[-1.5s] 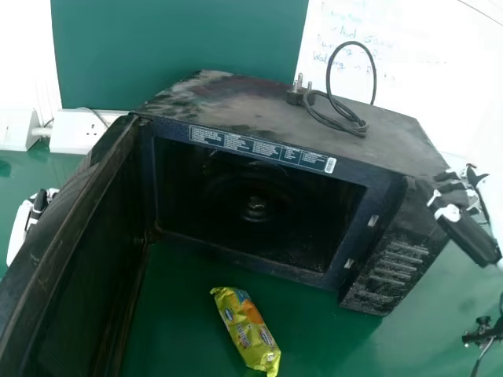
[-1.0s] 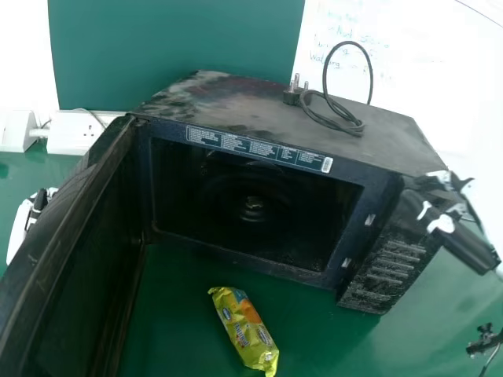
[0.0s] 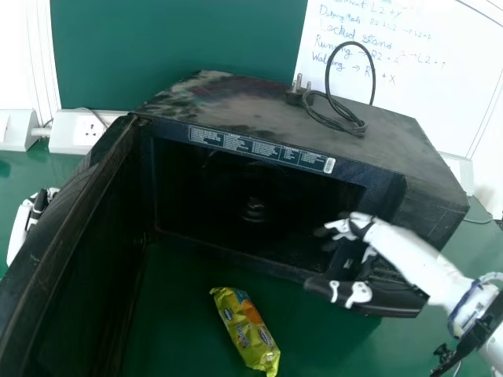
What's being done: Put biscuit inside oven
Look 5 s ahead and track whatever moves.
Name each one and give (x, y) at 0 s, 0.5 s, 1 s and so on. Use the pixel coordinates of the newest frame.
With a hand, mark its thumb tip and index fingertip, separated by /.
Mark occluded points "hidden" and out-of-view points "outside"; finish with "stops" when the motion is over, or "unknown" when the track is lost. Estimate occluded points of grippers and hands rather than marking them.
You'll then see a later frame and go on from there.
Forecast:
left robot hand: (42, 190)/(72, 188) (47, 193)/(74, 187) (52, 196)/(76, 187) (55, 197)/(78, 186) (56, 194)/(79, 184) (57, 192)/(80, 183) stops
right robot hand: (306, 284)/(314, 233) (289, 306)/(305, 258) (272, 328)/(296, 283) (254, 337)/(287, 293) (237, 327)/(278, 285) (228, 331)/(269, 288) (229, 340)/(267, 300) (233, 346)/(271, 309) (237, 347)/(275, 313) (232, 342)/(271, 310) (229, 333)/(270, 302)

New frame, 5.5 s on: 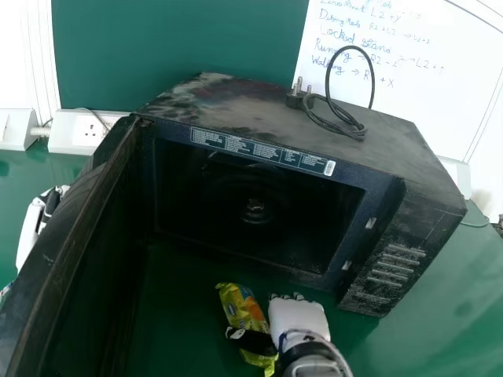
yellow biscuit packet: (248, 327) (243, 327) (233, 327) (233, 325) (236, 324) (247, 306) (264, 255) (260, 220) (238, 204) (232, 190) (238, 181)
right robot hand: (227, 331)/(268, 302) (219, 339)/(259, 306) (210, 346)/(245, 308) (213, 345)/(245, 308) (219, 342)/(250, 306) (234, 323)/(263, 287) (251, 274)/(282, 237) (246, 238)/(279, 203) (224, 222)/(255, 188) (219, 207)/(248, 175) (225, 195)/(253, 167)

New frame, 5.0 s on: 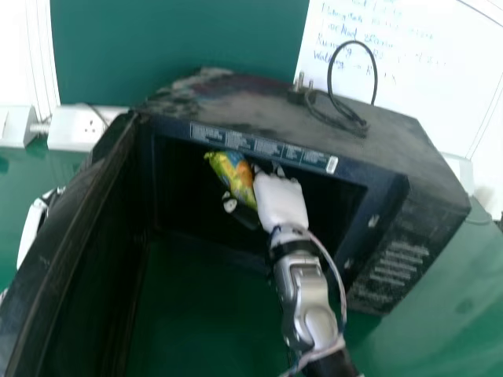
yellow biscuit packet: (238, 181) (242, 176) (245, 171) (244, 181) (237, 194) (229, 202) (229, 202) (229, 202) (229, 202) (229, 202) hidden
black microwave oven door: (77, 273) (77, 273) (77, 273) (77, 273) (77, 273) (77, 273) (77, 273) (77, 273) (93, 273) (174, 270) (234, 251)
left robot hand: (60, 194)/(83, 181) (60, 195)/(82, 182) (60, 196)/(81, 182) (60, 196)/(81, 182) (60, 196)/(81, 182) (60, 196)/(81, 182) (60, 200)/(81, 179) (61, 210)/(80, 172) (64, 225)/(80, 168) (88, 244)/(103, 165) (107, 257)/(122, 170)
right robot hand: (225, 195)/(253, 167) (229, 189)/(256, 162) (233, 183)/(258, 158) (230, 182)/(257, 154) (221, 194)/(253, 159) (211, 219)/(246, 179) (215, 235)/(253, 188) (237, 246)/(277, 181) (301, 256)/(329, 184) (406, 219)/(408, 167) (464, 180)/(466, 161)

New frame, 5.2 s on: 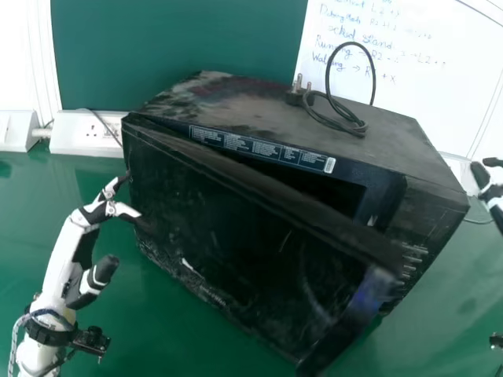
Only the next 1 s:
black microwave oven door: (253, 239) (259, 228) (259, 227)
left robot hand: (113, 260)/(129, 174) (143, 280)/(144, 204) (191, 295)/(176, 227)
right robot hand: (474, 164)/(483, 161) (486, 165)/(498, 167) (485, 166)/(500, 170)

